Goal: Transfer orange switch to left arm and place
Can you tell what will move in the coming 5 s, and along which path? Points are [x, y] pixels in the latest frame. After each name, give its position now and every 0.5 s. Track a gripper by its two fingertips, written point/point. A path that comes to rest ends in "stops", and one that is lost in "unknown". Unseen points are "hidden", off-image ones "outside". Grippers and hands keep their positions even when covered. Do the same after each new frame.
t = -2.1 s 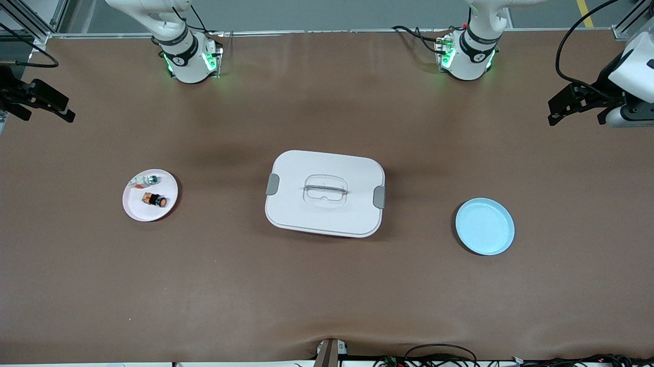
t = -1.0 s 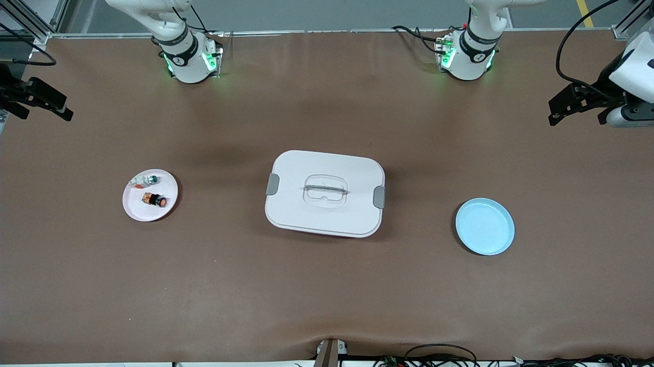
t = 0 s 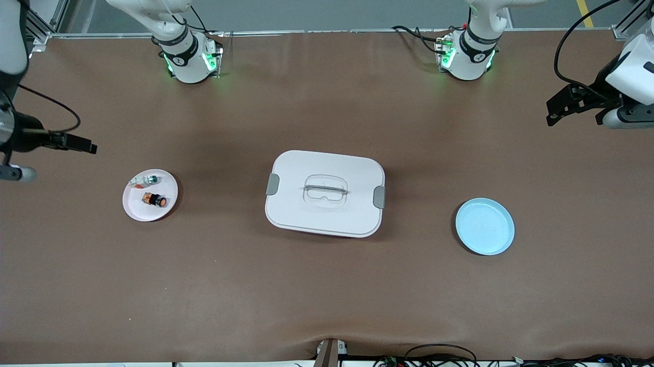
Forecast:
orange and black switch: [154, 200] [154, 200] [154, 200] [154, 200] [154, 200] [154, 200] [154, 200] [154, 200] [154, 198] [157, 190] [183, 175]
robot's right gripper: [60, 145]/[94, 149] [71, 164]/[102, 169] [99, 184]/[126, 191] [121, 190]/[145, 197] [133, 193]/[157, 199] [139, 196]/[162, 202] [142, 196]/[164, 202] [145, 197]/[163, 202] [147, 195]/[163, 200] [147, 183]/[162, 191] [177, 165]/[190, 178]

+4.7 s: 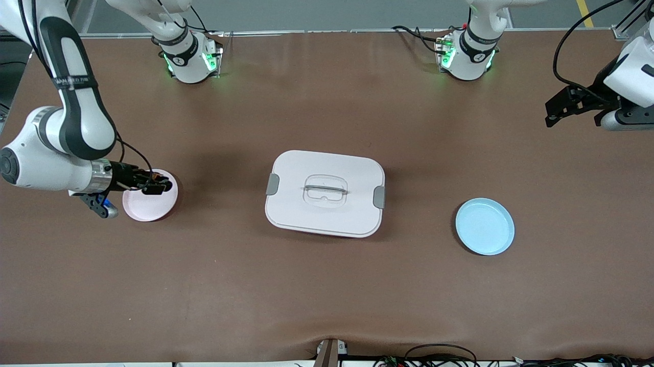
orange and black switch: [159, 185] [201, 168] [243, 151] [279, 151] [313, 155] [335, 159] [352, 164] [362, 166] [371, 167] [373, 171] [374, 173]
robot's left gripper: [549, 123]/[594, 122] [546, 122]/[590, 122] [520, 115]/[560, 120] [494, 106]/[530, 118] [456, 109]/[485, 124] [417, 118]/[440, 133] [386, 136]/[404, 146] [366, 150]/[383, 158] [365, 160]/[381, 167] [359, 166]/[372, 171] [360, 168]/[369, 172]
robot's right gripper: [156, 175]/[170, 185] [198, 158]/[210, 173] [243, 143]/[253, 163] [280, 132]/[288, 154] [314, 146]/[320, 169] [335, 152]/[340, 177] [353, 157]/[356, 183] [369, 160]/[371, 186] [373, 158]/[375, 184] [374, 161]/[375, 188] [375, 162]/[376, 189]

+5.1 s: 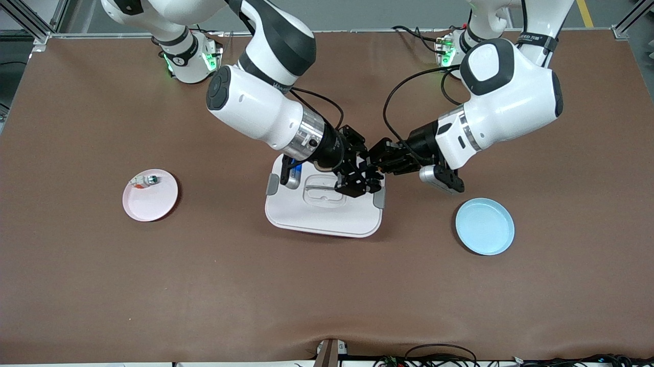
orange and black switch: [374, 173] [382, 187] [405, 199] [445, 206] [485, 213] [485, 216] [484, 220] stops
robot's left gripper: [360, 168]/[369, 172] [370, 175]/[379, 179] [394, 187]/[404, 192] [433, 194]/[444, 200] [485, 202]/[494, 210] [496, 211]/[502, 221] [487, 215]/[491, 224] [490, 220]/[492, 230] [489, 221]/[491, 230] [489, 215]/[495, 237] [504, 210]/[519, 237]
robot's right gripper: [376, 163]/[376, 189] [366, 159]/[371, 194] [287, 162]/[307, 190] [191, 160]/[219, 177] [116, 166]/[151, 171] [86, 154]/[124, 158] [89, 152]/[127, 155] [87, 152]/[124, 154] [78, 148]/[116, 151] [73, 143]/[112, 145] [68, 140]/[107, 142]

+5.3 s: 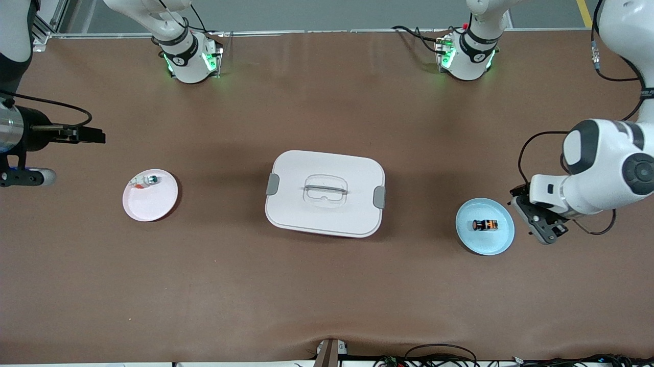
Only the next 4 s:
robot's left gripper: [511, 204]/[532, 230] [520, 193]/[551, 214] [513, 190]/[550, 197] [516, 184]/[554, 183] [546, 169]/[589, 169] [562, 131]/[609, 129] [556, 121]/[602, 119] [557, 112]/[602, 110] [558, 108]/[604, 105]
robot's right gripper: [62, 136]/[103, 138] [61, 138]/[102, 139] [57, 137]/[99, 139] [59, 126]/[100, 127] [63, 121]/[103, 123] [58, 118]/[99, 120] [50, 119]/[91, 122] stops

